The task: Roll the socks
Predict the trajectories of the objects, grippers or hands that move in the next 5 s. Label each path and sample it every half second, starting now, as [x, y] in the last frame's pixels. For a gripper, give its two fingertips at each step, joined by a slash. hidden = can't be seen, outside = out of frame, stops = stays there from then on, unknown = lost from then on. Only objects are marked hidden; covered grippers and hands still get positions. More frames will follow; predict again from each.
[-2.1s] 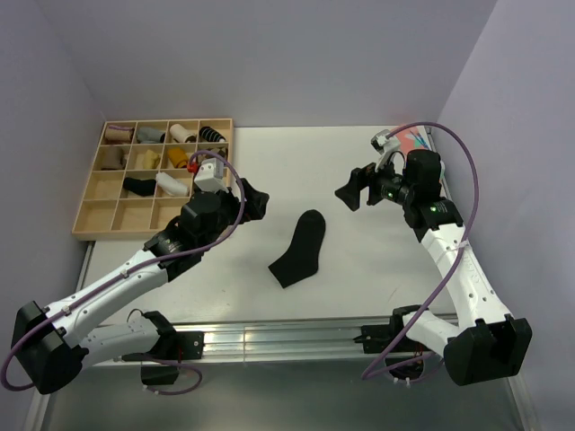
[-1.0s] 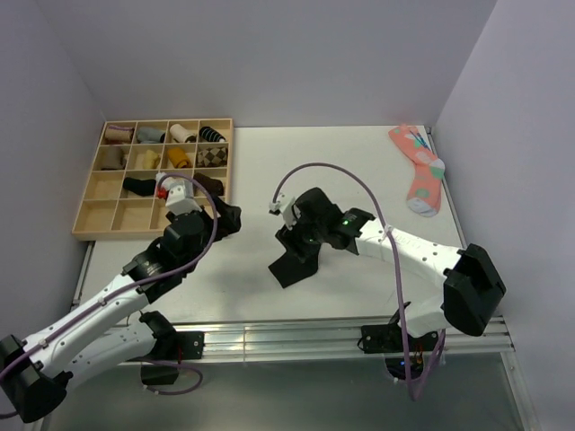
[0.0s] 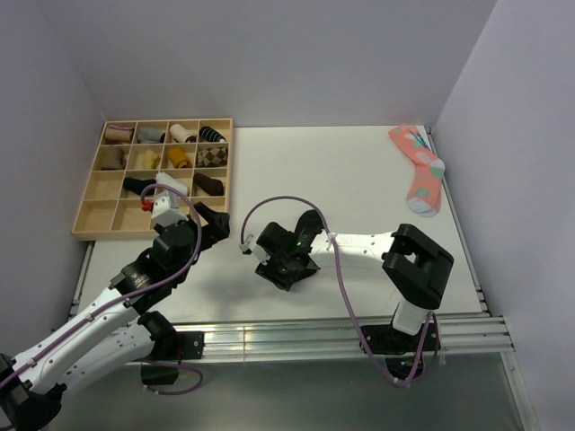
black sock: [301, 250] [304, 242] [311, 231] [311, 231] [311, 231] [311, 231] [311, 231] [311, 231] [311, 233] [311, 237] [312, 243]
robot's left gripper: [200, 226]/[226, 214] [201, 226]/[227, 214] [204, 227]/[231, 215] [205, 226]/[232, 214] [206, 226]/[232, 215] [206, 226]/[233, 215] [207, 226]/[234, 215] [208, 226]/[235, 215] [212, 225]/[238, 215] [224, 224]/[249, 219] [255, 237]/[272, 242]
robot's right gripper: [279, 287]/[285, 275] [287, 271]/[290, 265] [296, 261]/[300, 252] [293, 258]/[296, 251] [295, 259]/[302, 248] [296, 262]/[302, 251] [296, 259]/[302, 247] [296, 261]/[301, 252] [299, 261]/[301, 257] [306, 269]/[306, 269] [310, 273]/[310, 273]

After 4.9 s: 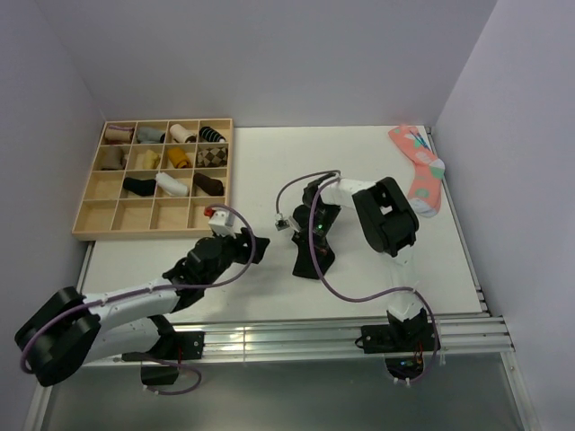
robot's left gripper: [249, 235]/[268, 239] [278, 252]/[291, 260] [294, 253]/[304, 263] [302, 256]/[309, 263] [304, 260]/[310, 267] [303, 262]/[311, 271] [303, 265]/[310, 273] [308, 267]/[310, 269] [310, 267]/[310, 267] [310, 263]/[310, 263] [315, 265]/[315, 265]
robot's right gripper: [310, 274]/[310, 274] [311, 271]/[311, 270] [312, 271]/[312, 271] [311, 271]/[311, 270] [313, 269]/[313, 269] [315, 270]/[315, 270] [315, 270]/[315, 270] [316, 269]/[316, 269] [319, 268]/[320, 266] [326, 261]/[329, 253] [330, 260]/[335, 246]

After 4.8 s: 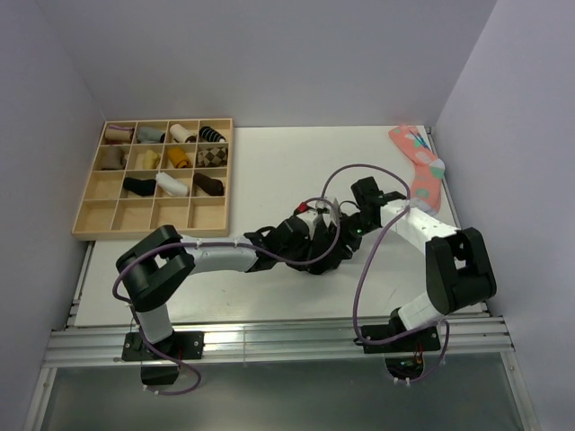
robot's left gripper: [314, 263]/[314, 263] [311, 267]/[311, 267] [308, 268]/[308, 268] [314, 263]/[314, 263] [316, 266]/[316, 266] [317, 266]/[317, 266] [317, 268]/[317, 268] [308, 264]/[313, 264] [307, 253]/[314, 255] [309, 255]/[318, 261] [312, 254]/[322, 261]
robot's right gripper: [330, 260]/[334, 248] [332, 245]/[338, 233] [338, 251]/[342, 235] [332, 272]/[333, 255] [328, 271]/[330, 253] [328, 269]/[329, 255] [329, 267]/[330, 265] [332, 270]/[332, 268] [333, 261]/[333, 260] [335, 265]/[336, 264] [336, 264]/[336, 264]

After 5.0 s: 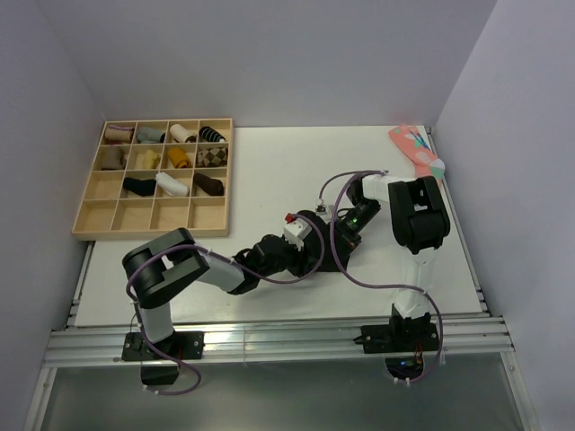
robot's left gripper: [312, 255]/[321, 262] [313, 258]/[322, 265] [324, 257]/[325, 257] [327, 256]/[327, 256] [325, 258]/[325, 258] [318, 259]/[318, 259] [319, 260]/[319, 260] [320, 262]/[320, 262] [320, 262]/[320, 262] [319, 263]/[319, 263] [317, 267]/[317, 267]
robot's right gripper: [336, 264]/[337, 264] [337, 264]/[337, 264] [339, 263]/[339, 263] [339, 258]/[343, 255] [343, 238]/[350, 232] [351, 247]/[355, 238] [339, 270]/[339, 257] [335, 272]/[335, 262] [335, 273]/[335, 265] [337, 270]/[337, 268] [338, 268]/[338, 266]

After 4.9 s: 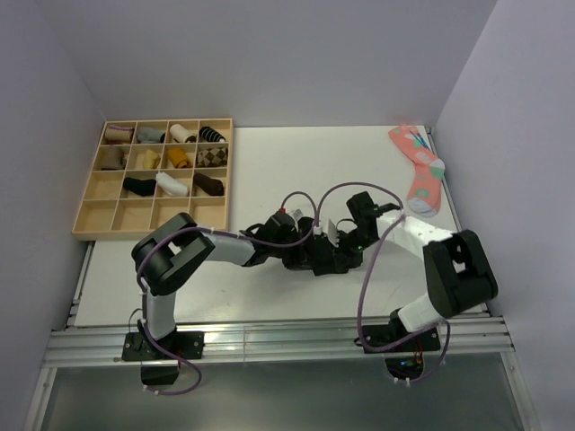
robot's left gripper: [317, 266]/[317, 266] [319, 267]/[319, 267] [316, 266]/[316, 266] [303, 264]/[312, 267] [320, 256]/[329, 262] [323, 260]/[332, 268] [327, 265]/[329, 267] [330, 266]/[330, 266] [326, 264]/[326, 264] stops
robot's right gripper: [338, 269]/[338, 267] [338, 263]/[339, 263] [337, 263]/[338, 263] [341, 266]/[341, 265] [342, 266]/[343, 266] [343, 266]/[343, 266] [343, 267]/[343, 266] [341, 264]/[346, 262] [341, 245]/[345, 238] [346, 260]/[346, 248] [339, 279]/[337, 265]

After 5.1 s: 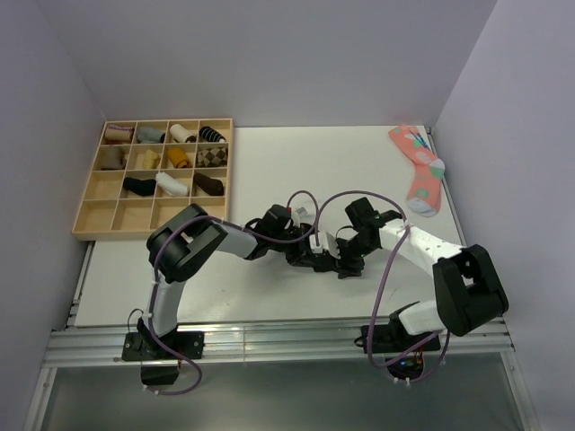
robot's left gripper: [322, 266]/[322, 266] [321, 266]/[321, 266] [321, 267]/[321, 267] [320, 267]/[320, 267] [318, 268]/[318, 268] [311, 268]/[311, 268] [303, 265]/[305, 265] [290, 267]/[297, 268] [303, 252]/[314, 259] [308, 259]/[318, 268] [315, 263]/[316, 264]
robot's right gripper: [338, 277]/[336, 264] [338, 270]/[336, 256] [339, 268]/[336, 253] [342, 276]/[338, 261] [338, 270]/[337, 267] [333, 274]/[332, 272] [326, 271]/[326, 270] [327, 271]/[328, 270] stops

